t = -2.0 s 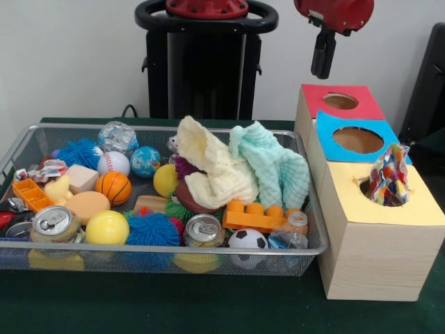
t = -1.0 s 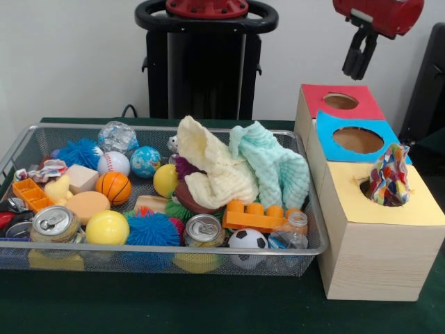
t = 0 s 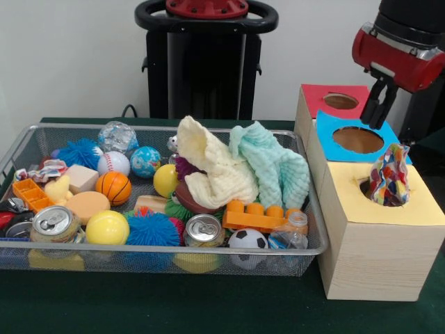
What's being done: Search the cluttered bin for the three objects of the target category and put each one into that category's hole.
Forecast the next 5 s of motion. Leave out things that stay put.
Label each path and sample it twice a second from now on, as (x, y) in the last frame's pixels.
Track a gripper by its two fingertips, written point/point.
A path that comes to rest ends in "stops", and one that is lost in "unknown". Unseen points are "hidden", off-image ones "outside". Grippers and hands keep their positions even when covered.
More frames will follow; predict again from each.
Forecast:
gripper: (363, 121)/(363, 121) (376, 131)/(376, 131) (396, 142)/(396, 142) (422, 154)/(422, 154) (412, 168)/(412, 168) (415, 160)/(415, 160) (428, 147)/(428, 147) (419, 143)/(419, 143) (399, 145)/(399, 145) (388, 146)/(388, 146) (385, 147)/(385, 147)

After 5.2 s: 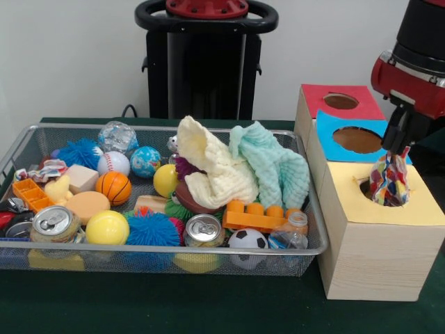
crumpled multicolored paper: (389, 180) (390, 183) (391, 194) (388, 201) hidden hidden hidden (395, 199) (393, 197) stops
gripper: (385, 147)/(385, 147) (381, 155)/(381, 155) (385, 181)/(385, 181) (388, 199)/(388, 199) (377, 219)/(377, 219) (365, 229)/(365, 229) (369, 223)/(369, 223) (381, 198)/(381, 198) (399, 175)/(399, 175) (411, 129)/(411, 129) (343, 81)/(343, 81)

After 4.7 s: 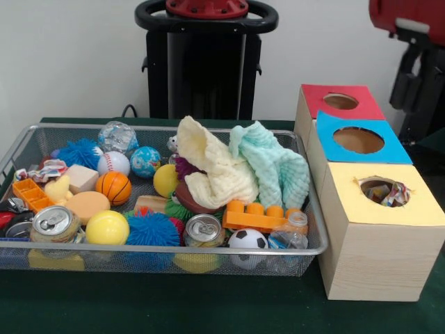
gripper: (392, 103)/(392, 103) (279, 72)/(279, 72) (158, 123)/(158, 123) (131, 198)/(131, 198) (96, 219)/(96, 219) (62, 209)/(62, 209) (53, 151)/(53, 151) (46, 125)/(46, 125) (30, 134)/(30, 134) (32, 141)/(32, 141) (46, 143)/(46, 143)

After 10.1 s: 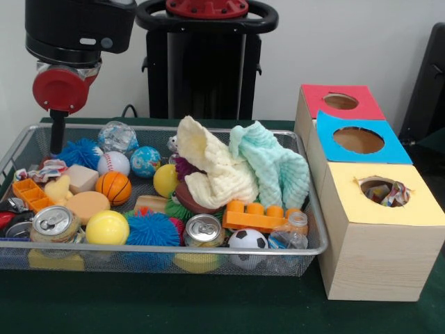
gripper: (55, 146)/(55, 146) (54, 150)/(55, 143) (57, 157)/(58, 139) (63, 159)/(64, 141) (63, 163)/(63, 145) (44, 175)/(46, 157) (27, 179)/(31, 162) (47, 177)/(50, 159) (56, 178)/(58, 161) (54, 185)/(57, 168) (54, 185)/(56, 168)

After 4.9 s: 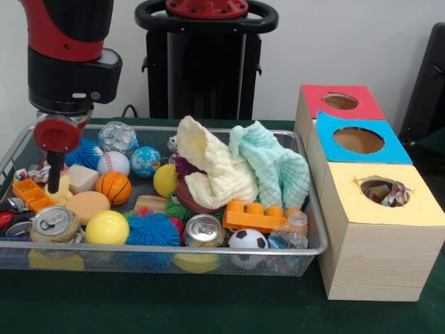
gripper: (54, 185)/(57, 169) (50, 182)/(53, 165) (42, 171)/(44, 154) (40, 150)/(44, 134) (45, 142)/(48, 127) (54, 149)/(57, 134) (55, 149)/(58, 135) (56, 149)/(58, 134) (54, 144)/(56, 129) (52, 132)/(54, 117) (38, 138)/(41, 124)

